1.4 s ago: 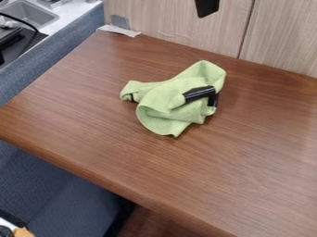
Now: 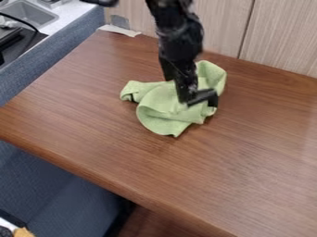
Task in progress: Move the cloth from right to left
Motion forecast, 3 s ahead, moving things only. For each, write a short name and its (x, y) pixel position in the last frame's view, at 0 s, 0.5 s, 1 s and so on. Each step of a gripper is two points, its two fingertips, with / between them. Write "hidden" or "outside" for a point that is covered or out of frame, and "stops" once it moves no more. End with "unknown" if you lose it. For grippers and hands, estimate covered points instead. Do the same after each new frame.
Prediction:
green cloth with black handle: (176, 98) (176, 99) (161, 95) (131, 81) (113, 71) (109, 68) (109, 68)
black robot gripper: (187, 101)/(169, 80) (190, 112)/(172, 87) (178, 111)/(159, 86) (150, 93)/(129, 71) (134, 78)/(112, 60) (131, 66)/(110, 51) (130, 50)/(112, 39)

